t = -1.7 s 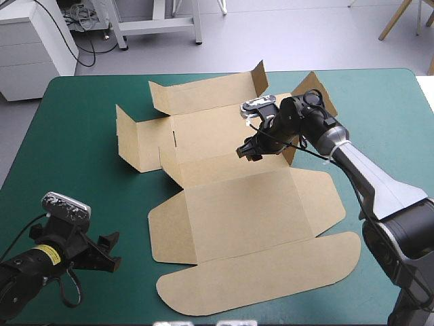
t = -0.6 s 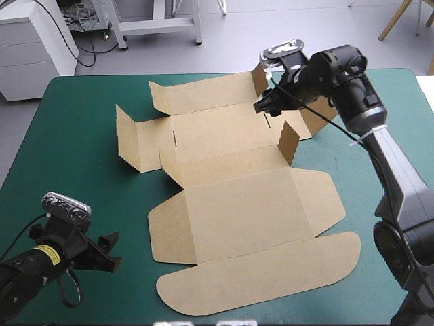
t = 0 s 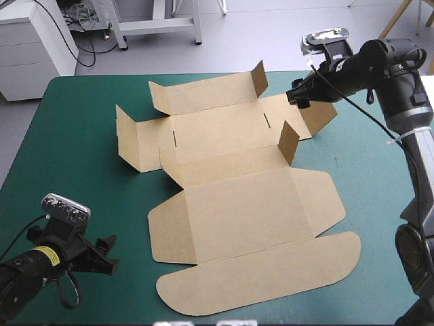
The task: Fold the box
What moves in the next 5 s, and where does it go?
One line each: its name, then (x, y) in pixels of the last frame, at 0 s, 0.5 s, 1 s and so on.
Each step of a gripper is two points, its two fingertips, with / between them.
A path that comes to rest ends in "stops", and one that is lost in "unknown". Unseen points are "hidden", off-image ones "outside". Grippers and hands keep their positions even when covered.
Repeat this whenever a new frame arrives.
brown cardboard box: (237, 194) (237, 194) (237, 194) (238, 194) (240, 194) (235, 197) (229, 199) (231, 204) stops
left gripper: (71, 223)/(115, 236) (70, 223)/(114, 236) (70, 223)/(113, 235) (69, 223)/(112, 235) (68, 223)/(111, 235) (66, 223)/(108, 235) (64, 224)/(106, 237) (63, 224)/(104, 238) (62, 227)/(104, 240) (66, 226)/(108, 239) (68, 223)/(111, 236)
right gripper: (296, 103)/(304, 105) (292, 118)/(300, 118) (288, 133)/(297, 132) (285, 143)/(293, 141) (283, 143)/(286, 142) (266, 142)/(270, 140) (243, 141)/(244, 138) (228, 140)/(229, 136) (223, 130)/(227, 125) (268, 109)/(286, 108) (336, 161)/(371, 158)

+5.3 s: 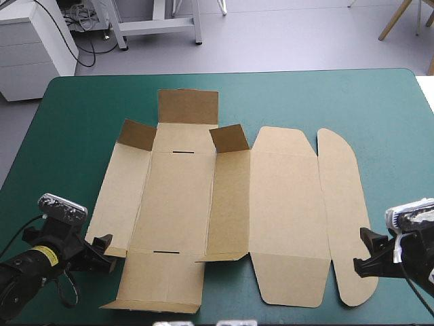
left gripper: (68, 223)/(111, 236) (67, 225)/(109, 235) (75, 175)/(111, 184) (63, 170)/(81, 176) (75, 185)/(79, 192) (93, 201)/(85, 212) (111, 206)/(100, 215) (131, 204)/(121, 209) (136, 204)/(129, 207) (137, 205)/(133, 207) (157, 163)/(154, 164)
right gripper: (362, 230)/(403, 221) (349, 230)/(391, 220) (347, 228)/(389, 219) (341, 223)/(379, 212) (338, 223)/(375, 212) (336, 225)/(373, 214) stops

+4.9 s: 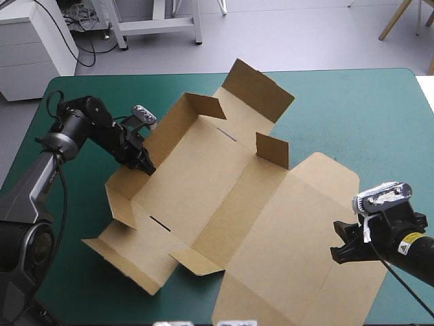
brown cardboard box: (239, 210) (216, 212) (205, 212) (219, 208) (232, 204) (236, 208) stops
left gripper: (153, 171)/(150, 171) (166, 141)/(165, 144) (181, 122)/(181, 126) (196, 117)/(196, 121) (206, 117)/(206, 121) (210, 128)/(210, 132) (211, 131)/(211, 136) (211, 132)/(211, 136) (210, 128)/(210, 133) (210, 126)/(210, 130) (210, 124)/(210, 128)
right gripper: (335, 223)/(372, 213) (335, 222)/(372, 213) (335, 222)/(372, 213) (341, 216)/(379, 209) (353, 203)/(391, 199) (354, 187)/(390, 184) (346, 151)/(378, 149) (363, 98)/(378, 100) (343, 93)/(350, 95) (331, 101)/(337, 102) (319, 108)/(324, 110)

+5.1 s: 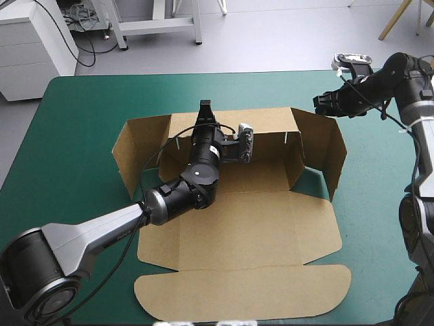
brown cardboard box: (235, 206) (234, 207) (233, 207) (232, 208) (232, 208) (231, 209) (231, 209) (228, 210) (229, 211) (235, 216) (236, 216)
left gripper: (210, 123)/(210, 127) (209, 123)/(209, 127) (209, 122)/(209, 126) (209, 122)/(209, 126) (209, 122)/(209, 126) (209, 122)/(209, 126) (209, 122)/(209, 126) (207, 122)/(207, 126) (207, 121)/(209, 133) (213, 120)/(220, 156) (185, 129)/(216, 166)
right gripper: (317, 110)/(321, 111) (313, 126)/(317, 128) (310, 143)/(313, 145) (305, 154)/(308, 156) (297, 159)/(301, 161) (282, 166)/(286, 167) (276, 160)/(280, 162) (279, 154)/(284, 154) (281, 150)/(287, 149) stops

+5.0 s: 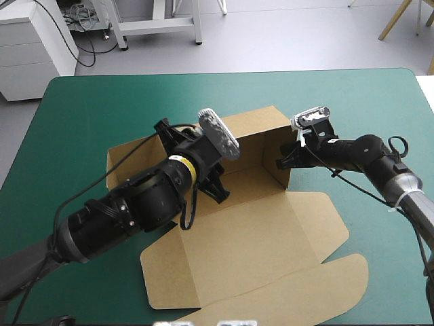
brown cardboard box: (236, 216) (237, 216) (240, 213) (251, 215) (256, 219) (257, 220) (256, 216) stops
left gripper: (184, 129)/(216, 166) (69, 91)/(99, 98) (60, 171)/(73, 172) (66, 177)/(72, 179) (68, 178)/(73, 179) stops
right gripper: (281, 149)/(286, 148) (281, 149)/(287, 148) (290, 149)/(295, 148) (303, 143)/(308, 143) (309, 148)/(314, 148) (306, 151)/(311, 151) (292, 141)/(301, 140) (284, 133)/(297, 132) (290, 123)/(300, 123) (292, 134)/(300, 132) (287, 141)/(297, 139)

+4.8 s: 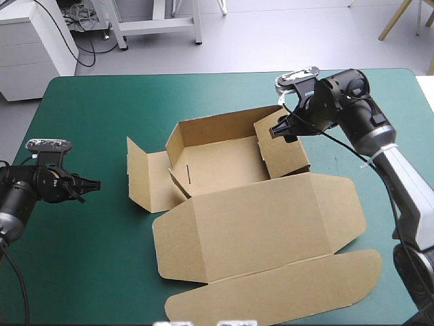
brown cardboard box: (255, 213) (255, 213) (255, 214) (254, 192) (255, 176) (258, 178) (260, 179) (261, 179) (262, 179) (257, 181) (250, 183)
left gripper: (71, 177)/(75, 178) (71, 178)/(76, 179) (72, 178)/(77, 179) (76, 177)/(81, 179) (99, 167)/(103, 169) (135, 149)/(138, 152) (157, 134)/(160, 138) (168, 121)/(170, 125) (179, 108)/(181, 112) (179, 111)/(182, 115) (174, 119)/(180, 122)
right gripper: (288, 141)/(295, 139) (286, 143)/(300, 140) (288, 145)/(299, 142) (301, 123)/(307, 122) (309, 105)/(314, 104) (307, 106)/(313, 104) (307, 105)/(312, 104) (307, 104)/(313, 103) (308, 103)/(313, 101) (302, 105)/(308, 104) (295, 108)/(300, 107)

